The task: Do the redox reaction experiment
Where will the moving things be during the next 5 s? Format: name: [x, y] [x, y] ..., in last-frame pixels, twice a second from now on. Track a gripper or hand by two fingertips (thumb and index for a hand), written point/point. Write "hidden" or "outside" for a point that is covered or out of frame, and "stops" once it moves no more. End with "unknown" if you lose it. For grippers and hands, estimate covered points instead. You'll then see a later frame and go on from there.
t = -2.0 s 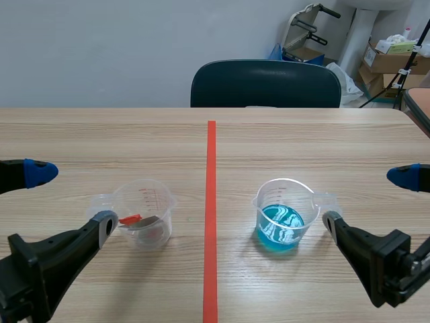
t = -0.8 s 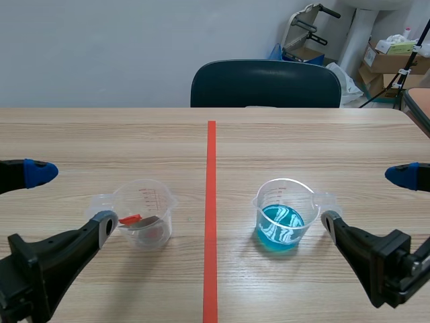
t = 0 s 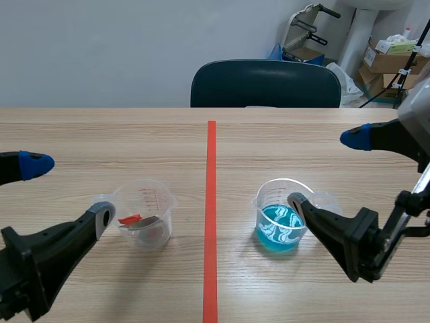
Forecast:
metal strip with red tab: [140, 223] [140, 223] [140, 223] [139, 220] [138, 215] [139, 204] [138, 168] [118, 156] [113, 116] [114, 105] [116, 112]
robot's left gripper: [41, 163]/[97, 198] outside/[15, 255] outside outside outside outside outside outside outside stops
robot's right gripper: [301, 195]/[350, 140] [232, 214]/[268, 142] [171, 242]/[193, 163] [129, 231]/[147, 154] [131, 207]/[139, 170] [135, 189]/[135, 187] [130, 136]/[131, 135] [100, 108]/[101, 107] [90, 24]/[91, 22] [92, 27]/[93, 26] [94, 36]/[95, 35]

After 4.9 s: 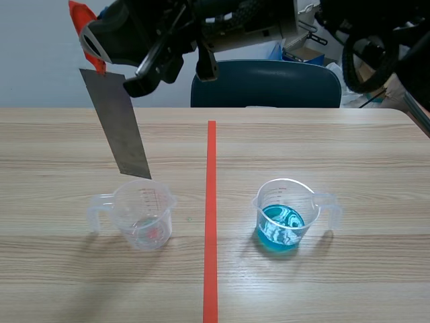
metal strip with red tab: [116, 112] [116, 111] [114, 110] [114, 110] [153, 109] [218, 105] [283, 102] [300, 125] [307, 131] stops
robot's right gripper: [94, 36]/[95, 35] [94, 36]/[95, 35] [93, 35]/[94, 34] [93, 35]/[94, 34] [116, 30]/[117, 29] [206, 25]/[207, 24] [290, 31]/[291, 30] [311, 69]/[311, 68] [318, 66]/[318, 65] stops

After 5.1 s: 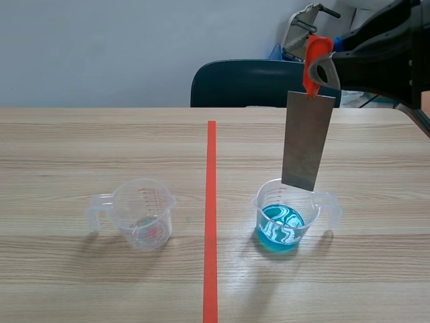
metal strip with red tab: [308, 131] [308, 131] [308, 131] [308, 131] [308, 131] [308, 131] [308, 131] [308, 131] [309, 131] [305, 130] [299, 113]
robot's left gripper: outside outside outside outside outside outside outside outside [31, 237]/[31, 237] [119, 209]/[119, 209] [197, 173]/[197, 173]
robot's right gripper: [318, 66]/[318, 65] [318, 66]/[318, 65] [318, 66]/[318, 65] [318, 67]/[319, 66] [318, 67]/[319, 66] [318, 67]/[319, 66] [318, 67]/[319, 66] [318, 67]/[319, 66] [319, 67]/[319, 66] [319, 67]/[319, 66] [304, 55]/[305, 54]

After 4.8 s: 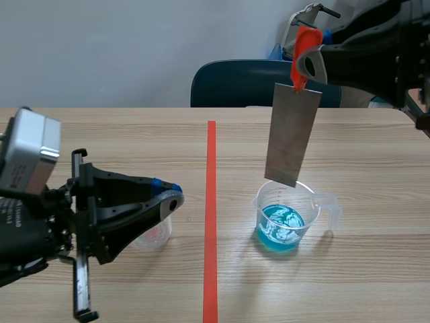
metal strip with red tab: [293, 124] [307, 97] [304, 96] [303, 94] [304, 98] [307, 103] [309, 110] [307, 121] [306, 127] stops
human hand: outside [259, 82]/[253, 97] [255, 96]/[249, 110] outside outside outside outside outside outside outside outside
robot's left gripper: [170, 187]/[170, 187] [214, 160]/[214, 160] [228, 158]/[228, 158] [253, 149]/[253, 149] [253, 141]/[253, 141] [251, 140]/[251, 140] [251, 140]/[251, 140] [223, 130]/[276, 160] [181, 152]/[224, 194] [163, 175]/[203, 226] [163, 176]/[203, 227]
robot's right gripper: [307, 59]/[307, 58] [324, 30]/[324, 29] [324, 23]/[324, 22] [323, 23]/[324, 22] [323, 22]/[323, 21] [324, 33]/[325, 32] [325, 41]/[325, 40] [319, 61]/[319, 60] stops

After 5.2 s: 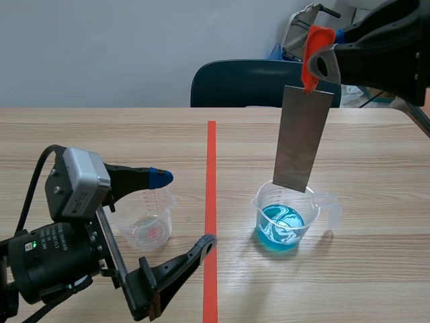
metal strip with red tab: [303, 127] [303, 127] [303, 127] [303, 127] [303, 127] [303, 127] [304, 128] [300, 141] [296, 161] [292, 181] [292, 190]
robot's right gripper: [318, 60]/[318, 59] [318, 60]/[318, 59] [318, 60]/[318, 59] [318, 60]/[318, 59] [318, 60]/[318, 59] [318, 60]/[318, 59] [318, 61]/[319, 60] [312, 82]/[312, 81] [307, 110]/[308, 109] [299, 149]/[300, 148] [300, 156]/[300, 155]

